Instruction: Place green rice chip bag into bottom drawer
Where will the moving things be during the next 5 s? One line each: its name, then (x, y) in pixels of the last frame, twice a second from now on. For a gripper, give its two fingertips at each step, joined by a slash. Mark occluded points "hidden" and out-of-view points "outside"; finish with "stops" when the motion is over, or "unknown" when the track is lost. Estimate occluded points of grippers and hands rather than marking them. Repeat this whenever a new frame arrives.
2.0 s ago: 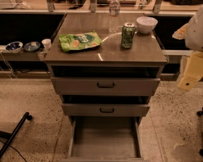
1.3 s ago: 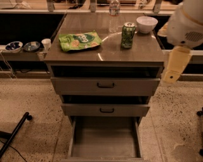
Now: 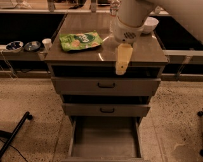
green rice chip bag: (80, 41) (80, 41) (80, 41) (80, 41) (80, 41) (79, 41) (79, 41) (80, 43) (82, 44) (85, 42) (90, 62)
robot gripper: (120, 74)/(116, 30) (101, 63)/(99, 27) (88, 59)/(88, 27) (83, 56)/(84, 27) (80, 53)/(82, 29) (80, 54)/(82, 31) (80, 51)/(81, 34) (82, 49)/(81, 38) (83, 47)/(82, 39) (87, 48)/(86, 37) (91, 70)/(90, 57)

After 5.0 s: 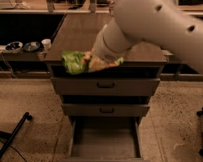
green rice chip bag: (90, 62) (98, 92) (106, 97) (120, 107) (129, 116) (128, 118) (130, 119) (127, 127) (123, 136) (120, 143) (120, 144)
robot gripper: (91, 70)/(90, 57) (97, 97)/(97, 88) (105, 102)/(105, 93) (119, 111)/(121, 104) (128, 120)/(131, 113) (128, 123)/(130, 116) (130, 122)/(132, 116) (127, 130)/(129, 124) (123, 139)/(125, 133) (120, 146)/(122, 141) (120, 148)/(122, 142)

